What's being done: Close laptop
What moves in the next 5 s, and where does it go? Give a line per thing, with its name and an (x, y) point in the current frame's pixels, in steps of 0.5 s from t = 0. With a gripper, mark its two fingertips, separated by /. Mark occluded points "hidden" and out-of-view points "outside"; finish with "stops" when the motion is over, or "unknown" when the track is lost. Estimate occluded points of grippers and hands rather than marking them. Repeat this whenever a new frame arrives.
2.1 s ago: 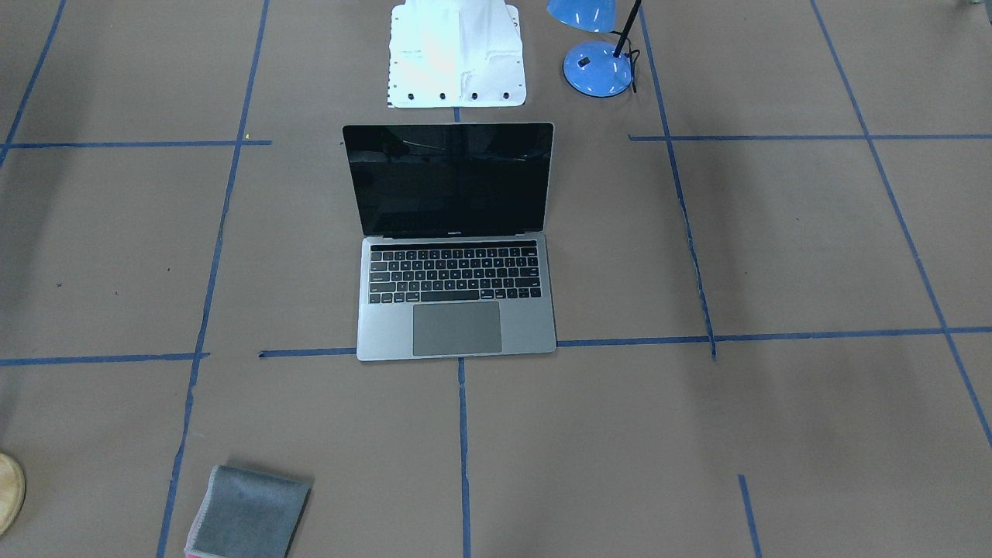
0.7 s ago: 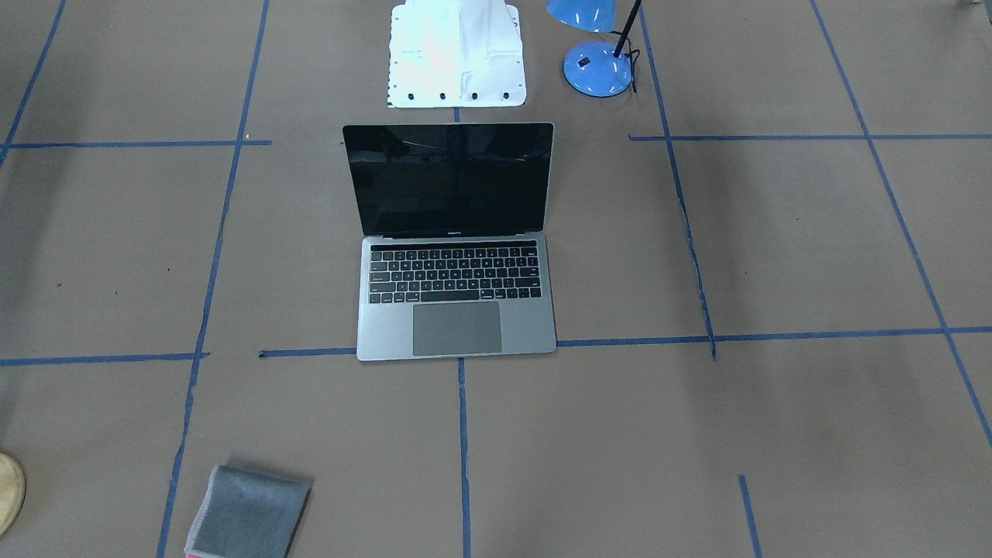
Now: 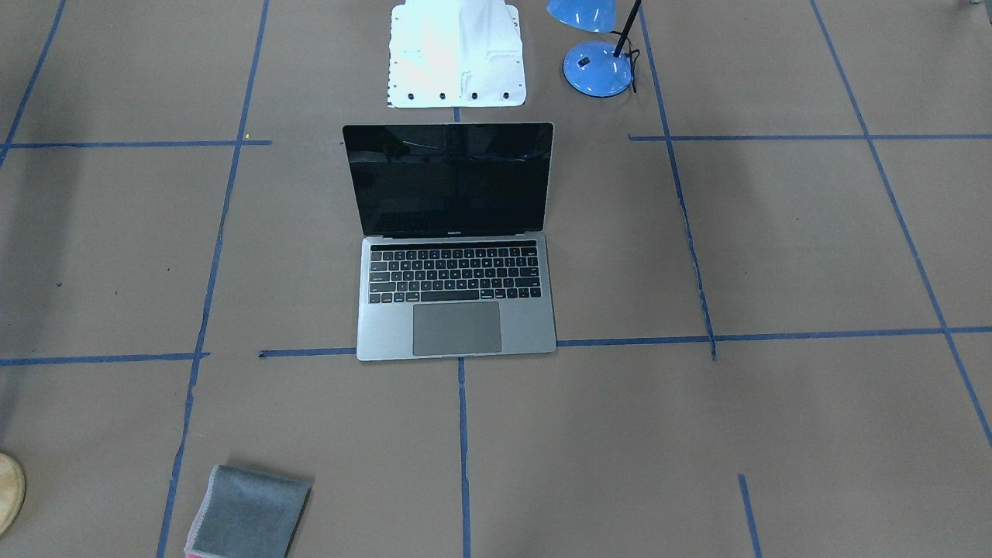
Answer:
silver laptop: (453, 242) (453, 242) (453, 242) (453, 242) (453, 242) (453, 242) (453, 247) (453, 255) (453, 265) (454, 279) (456, 294)
robot's left gripper: outside (933, 127)/(877, 126) (730, 89)/(673, 87) (603, 72)/(553, 68) (527, 59)/(518, 57) (494, 74)/(494, 74) (487, 102)/(487, 102) (491, 117)/(490, 117) (497, 167)/(496, 167) (508, 219)/(508, 219) (505, 241)/(504, 241)
robot's right gripper: outside outside (26, 143)/outside (234, 103)/(191, 107) (342, 58)/(336, 59) (394, 71)/(394, 71) (408, 116)/(408, 116) (394, 146)/(394, 146) (369, 177)/(369, 177) (367, 211)/(367, 211) (381, 285)/(381, 285)

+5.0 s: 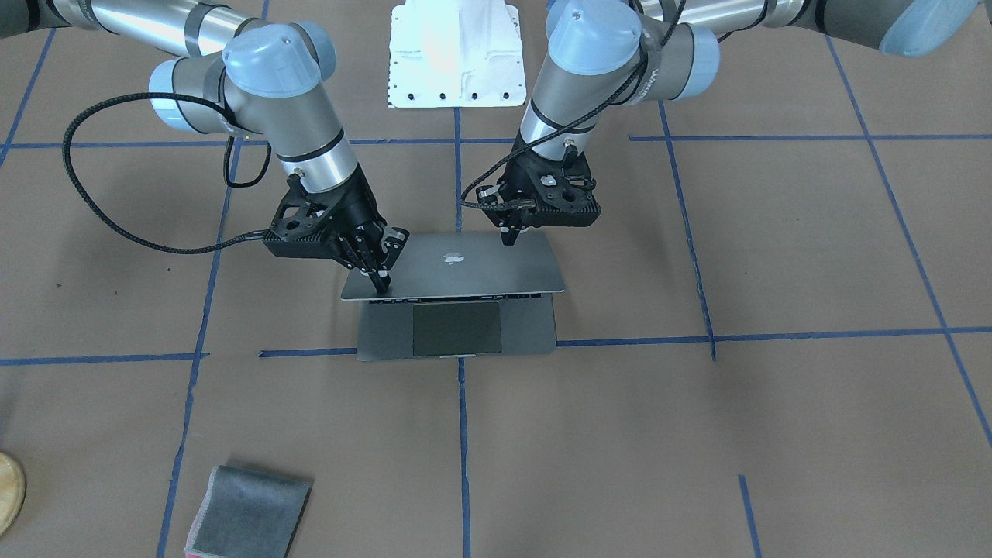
robot's left gripper: (505, 242)/(504, 242) (506, 284)/(505, 284) (510, 311)/(510, 311) (514, 325)/(514, 325) (515, 324)/(514, 324) (516, 322)/(515, 322) (562, 322)/(526, 324) (692, 310)/(639, 308) (859, 295)/(803, 286) outside/(945, 254) outside
robot's right gripper: (382, 288)/(382, 288) (390, 305)/(390, 305) (396, 320)/(396, 320) (387, 327)/(387, 327) (374, 331)/(374, 331) (359, 330)/(359, 330) (305, 317)/(273, 315) (178, 268)/(112, 271) (10, 224)/outside outside outside

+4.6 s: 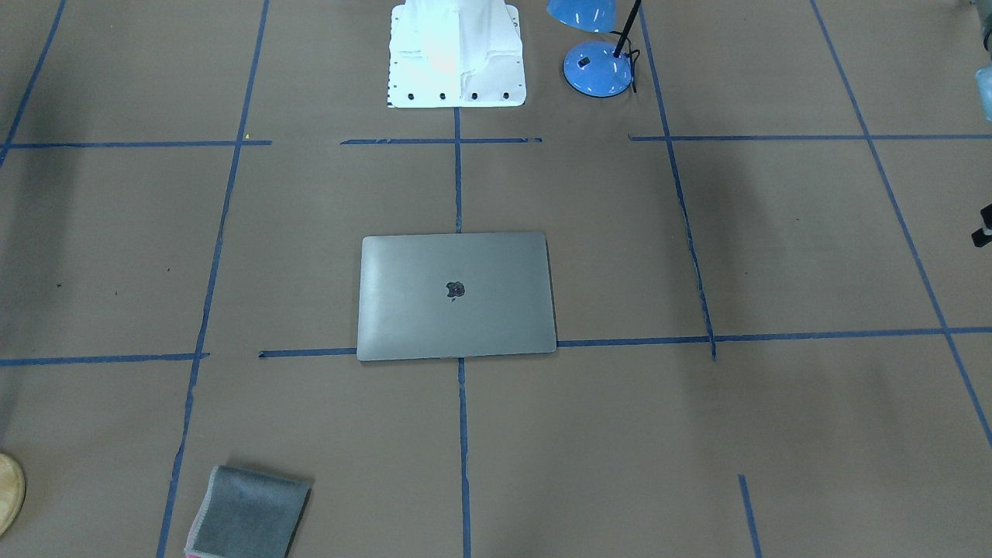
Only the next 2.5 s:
robot's left gripper: outside/(971, 244) outside stops

